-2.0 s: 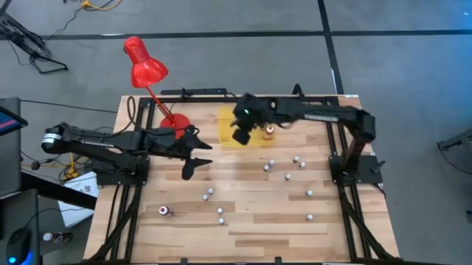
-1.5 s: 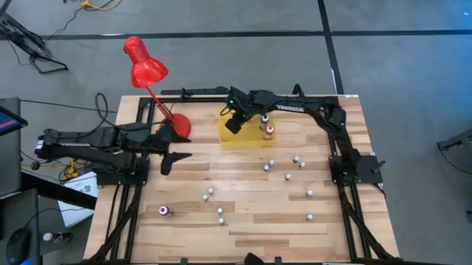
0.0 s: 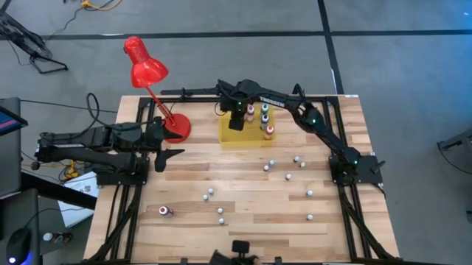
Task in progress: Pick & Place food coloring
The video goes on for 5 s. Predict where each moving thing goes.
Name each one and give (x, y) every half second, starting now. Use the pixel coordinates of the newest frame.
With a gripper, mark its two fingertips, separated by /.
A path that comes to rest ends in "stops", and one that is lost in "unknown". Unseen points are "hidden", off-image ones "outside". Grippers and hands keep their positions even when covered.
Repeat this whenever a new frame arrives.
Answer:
robot's left gripper: (183, 137)/(184, 149) (183, 136)/(185, 148) (182, 133)/(184, 146) (182, 133)/(184, 146) (182, 133)/(184, 146) (181, 135)/(183, 147) (180, 141)/(181, 153) (181, 140)/(183, 152) (183, 137)/(186, 149) (191, 142)/(193, 154) (193, 144)/(194, 156)
robot's right gripper: (236, 119)/(237, 117) (239, 118)/(238, 116) (238, 119)/(238, 116) (237, 121)/(236, 114) (245, 110)/(246, 102) (250, 130)/(251, 125) (249, 161)/(249, 155) (284, 149)/(286, 143) (298, 159)/(301, 155) (300, 172)/(306, 164) (301, 171)/(306, 165)

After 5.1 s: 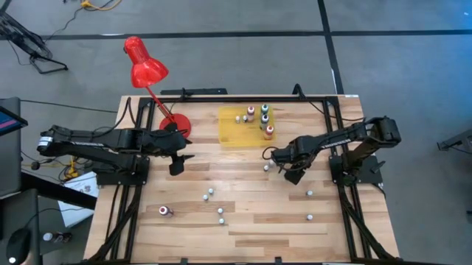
robot's right gripper: (300, 171)/(305, 165) (298, 170)/(301, 165) (299, 173)/(301, 171) (294, 177)/(295, 175) (263, 159)/(265, 157) (248, 134)/(250, 132) (244, 131)/(245, 128) (242, 131)/(243, 128) (242, 130)/(243, 128) (241, 135)/(242, 128) (239, 131)/(241, 122)

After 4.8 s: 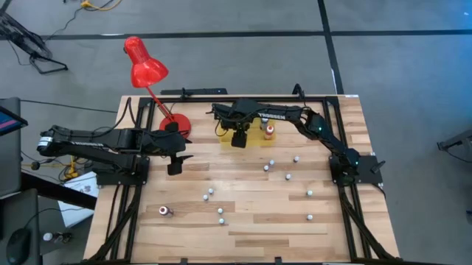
robot's right gripper: (241, 135)/(242, 126) (247, 132)/(249, 124) (249, 156)/(249, 147) (258, 159)/(257, 151) (285, 157)/(287, 152) (289, 173)/(294, 170) (289, 178)/(293, 175) (285, 177)/(289, 174) (287, 179)/(291, 176) (288, 180)/(291, 177) (282, 181)/(284, 179)

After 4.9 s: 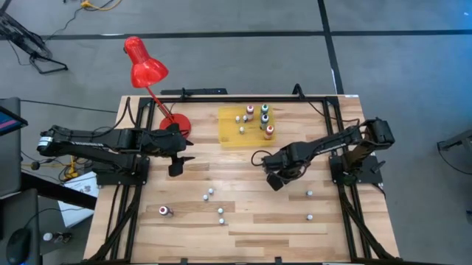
robot's right gripper: (285, 181)/(288, 179) (260, 163)/(262, 161) (249, 132)/(252, 130) (237, 130)/(239, 128) (233, 134)/(235, 131) (240, 137)/(242, 135) (242, 141)/(243, 138) stops

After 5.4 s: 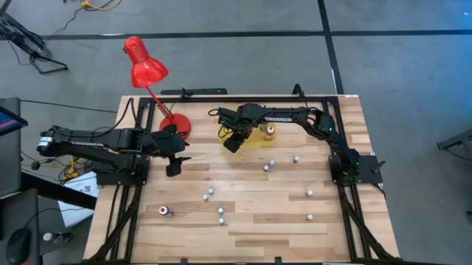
robot's right gripper: (238, 141)/(240, 139) (239, 142)/(240, 139) (239, 142)/(242, 140) (239, 142)/(242, 139) (239, 142)/(244, 138) (250, 140)/(253, 135) (267, 157)/(269, 152) (300, 180)/(304, 176) (314, 191)/(317, 186) (302, 190)/(307, 188) (299, 194)/(305, 191)

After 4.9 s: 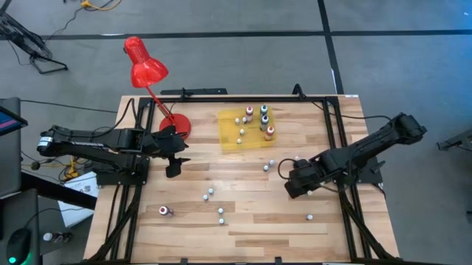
robot's right gripper: (298, 193)/(304, 191) (301, 193)/(310, 188) (306, 200)/(313, 196) (306, 199)/(308, 197) (293, 196)/(294, 195) (280, 182)/(287, 179) (274, 165)/(281, 162) (269, 159)/(278, 156) (270, 165)/(276, 162) stops

